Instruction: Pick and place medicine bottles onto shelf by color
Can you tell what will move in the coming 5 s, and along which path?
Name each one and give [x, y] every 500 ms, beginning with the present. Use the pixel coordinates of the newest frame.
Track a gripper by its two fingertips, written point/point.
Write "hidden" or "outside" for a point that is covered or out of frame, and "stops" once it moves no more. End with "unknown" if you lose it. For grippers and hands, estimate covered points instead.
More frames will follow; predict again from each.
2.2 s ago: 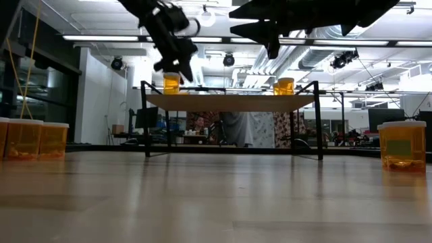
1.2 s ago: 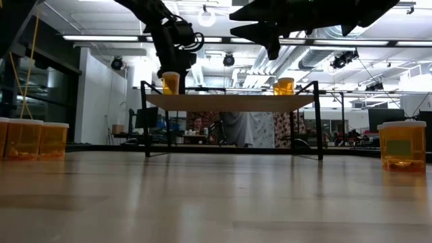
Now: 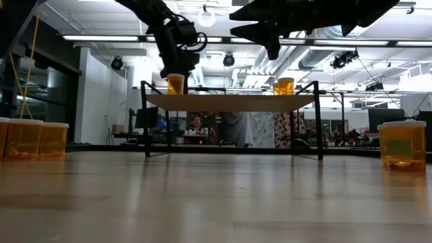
amber pill bottle with white cap: hidden hidden [187, 90] [186, 88] [184, 85] [159, 112] [65, 145] [37, 151] stops
robot's left gripper: [183, 96]/[186, 97] [188, 94]/[192, 95] [186, 87]/[189, 88] [196, 62]/[201, 59] [202, 42]/[207, 35] [192, 29]/[194, 19] [161, 49]/[157, 39] [103, 57]/[72, 24] [43, 107]/outside [61, 133]/[38, 136] [47, 158]/[23, 170]

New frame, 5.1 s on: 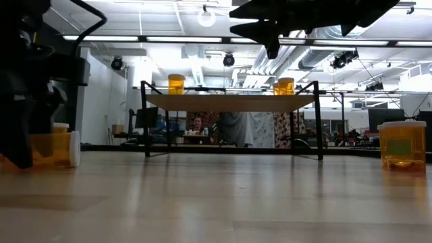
amber pill bottle with white cap: [41, 151] [55, 144] [70, 138] [121, 97] [173, 26] [183, 8] [184, 9] [184, 8] [183, 5] stops
robot's left gripper: [47, 158]/[25, 169] [29, 167]/[14, 171] [45, 160]/[32, 161] [112, 114]/[107, 109] [173, 47]/[175, 38] [189, 24]/[189, 11] [189, 26]/[189, 13] [189, 26]/[189, 13] [190, 21]/[188, 6] [190, 17]/[188, 1] [190, 16]/outside
robot's right gripper: [231, 16]/[231, 29] [231, 16]/[231, 29] [231, 16]/[231, 29] [231, 15]/[231, 28] [231, 11]/[230, 24] [231, 10]/[230, 21] [224, 19]/[225, 34] [220, 3]/[224, 26] outside/[197, 14] outside/[187, 2] outside/[187, 2]

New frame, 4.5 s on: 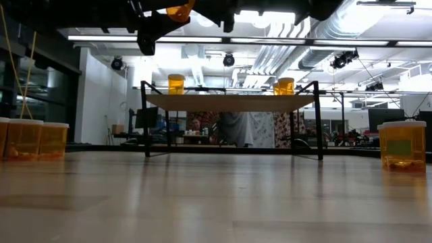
amber pill bottle with white cap: [182, 2] [182, 2] [185, 2] [200, 9] [218, 27] [236, 45] [255, 64] [279, 77] [286, 82] stops
robot's left gripper: [190, 17]/[188, 1] [190, 16]/outside [194, 14]/outside [204, 22]/[205, 7] [204, 24]/[205, 4] [195, 32]/[194, 13] [191, 30]/[189, 10] stops
robot's right gripper: outside/[187, 2] outside/[187, 2] outside/[188, 2] outside/[187, 8] outside/[187, 7] [198, 6]/[201, 19] [238, 64]/[245, 65] [263, 75]/[270, 75] [270, 86]/[279, 86] [269, 87]/[280, 88] [268, 71]/[283, 75]

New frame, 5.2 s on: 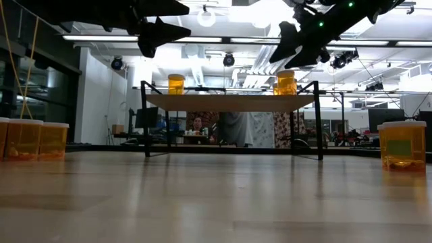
robot's left gripper: [191, 31]/[189, 12] [191, 31]/[189, 13] [190, 32]/[189, 13] [159, 65]/[159, 53] [65, 106]/[74, 110] [59, 113]/[68, 118] [54, 115]/[62, 119] [51, 116]/[57, 118] [53, 117]/[60, 119] [56, 117]/[68, 120] [56, 121]/[71, 123]
robot's right gripper: [269, 62]/[283, 68] [262, 41]/[268, 54] [273, 7]/[267, 28] [265, 16]/[264, 32] [261, 13]/[261, 29] stops

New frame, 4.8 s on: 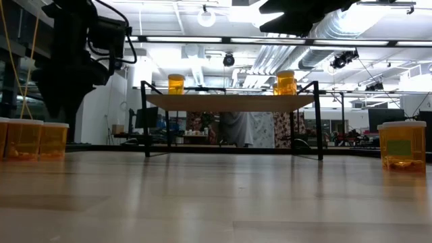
amber pill bottle with white cap: [53, 141] [53, 141] [53, 141] [53, 141] [62, 136] [88, 120] [118, 71] [146, 41] [166, 63] [173, 77] [172, 80]
robot's left gripper: [55, 118]/[69, 121] [54, 132]/[66, 136] [44, 132]/[56, 135] [47, 132]/[56, 135] [50, 131]/[57, 134] [84, 116]/[92, 115] [114, 71]/[122, 65] [136, 38]/[144, 27] [161, 64]/[167, 60] [170, 75]/[175, 74] [166, 77]/[172, 77]

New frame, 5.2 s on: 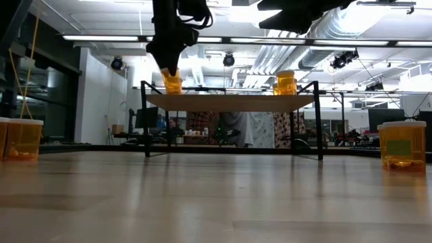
amber pill bottle with white cap: [394, 146] [394, 146] [394, 146] [394, 146] [394, 146] [394, 146] [394, 146] [394, 146] [394, 146] [374, 145] [338, 149]
robot's left gripper: [167, 77]/[172, 76] [167, 78]/[173, 76] [174, 59]/[182, 55] [180, 27]/[186, 15] [162, 5]/outside [162, 12]/outside stops
robot's right gripper: [259, 9]/[260, 25] [259, 9]/[260, 25] [259, 9]/[260, 25] [259, 8]/[259, 25] outside/[258, 19] [306, 51]/[321, 67] [351, 68]/[372, 81] [396, 103]/[429, 102] [376, 117]/[410, 115] [375, 124]/[409, 122] [381, 145]/[416, 145]

